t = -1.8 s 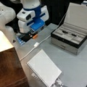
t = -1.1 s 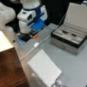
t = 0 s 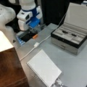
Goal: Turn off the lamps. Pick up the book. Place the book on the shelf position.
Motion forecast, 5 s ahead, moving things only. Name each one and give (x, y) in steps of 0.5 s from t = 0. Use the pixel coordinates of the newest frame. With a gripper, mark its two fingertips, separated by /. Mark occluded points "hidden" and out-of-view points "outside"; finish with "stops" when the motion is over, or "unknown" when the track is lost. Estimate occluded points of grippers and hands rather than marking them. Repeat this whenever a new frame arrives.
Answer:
gripper: (30, 32)/(36, 26) (32, 30)/(38, 25) (32, 31)/(39, 25) (32, 33)/(38, 27) (32, 33)/(39, 27) (35, 33)/(38, 30) (36, 33)/(36, 32) (38, 36)/(38, 36) (39, 38)/(39, 38) (41, 40)/(41, 40) (41, 42)/(41, 42)

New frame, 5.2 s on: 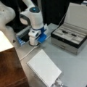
gripper: (41, 42)/(41, 42) (41, 44)/(41, 44) (42, 45)/(42, 45) (42, 46)/(42, 45) (41, 44)/(41, 44) (38, 40)/(38, 40) (36, 36)/(36, 36) (35, 34)/(35, 34) (34, 33)/(34, 33) (35, 35)/(35, 35) (37, 39)/(37, 39)

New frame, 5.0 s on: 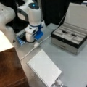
gripper: (37, 39)/(37, 39) (37, 40)/(37, 40) (38, 42)/(38, 42) (39, 43)/(39, 43) (40, 44)/(40, 44) (39, 43)/(40, 43) (39, 41)/(39, 41) (37, 38)/(37, 38) (34, 33)/(34, 33) (34, 33)/(35, 32) (33, 33)/(37, 30)

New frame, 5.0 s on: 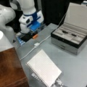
gripper: (33, 33)/(37, 30) (32, 33)/(39, 28) (34, 33)/(42, 28) (39, 32)/(47, 27) (42, 32)/(50, 27) (44, 36)/(52, 31) (49, 42)/(58, 36) (53, 48)/(61, 42) (51, 51)/(58, 46) (48, 51)/(54, 47) (48, 52)/(53, 50)

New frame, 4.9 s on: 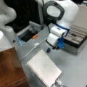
white spiral notebook: (45, 68) (45, 68) (45, 68) (45, 68) (45, 68) (45, 68) (45, 68) (45, 68) (45, 68) (43, 67) (43, 65)
gripper: (48, 52)/(53, 49) (47, 53)/(51, 52) (45, 53)/(47, 53) (43, 53)/(44, 54) (43, 54)/(42, 56) (42, 54)/(42, 56) (43, 54)/(42, 56) (43, 54)/(43, 55) (43, 55)/(43, 55) (42, 53)/(42, 53) (43, 50)/(43, 50)

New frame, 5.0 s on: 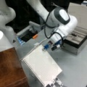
white spiral notebook: (43, 65) (46, 64) (48, 63) (49, 57) (49, 53) (46, 49) (41, 46) (38, 44) (35, 42) (33, 42) (29, 44)
gripper: (43, 50)/(43, 50) (46, 48)/(45, 48) (49, 47)/(48, 47) (51, 41)/(50, 41) (52, 36)/(51, 37) (50, 33)/(49, 34) (46, 30)/(46, 30) (44, 28)/(43, 28) (43, 27)/(42, 27) (41, 27)/(41, 28) (39, 28)/(38, 29)

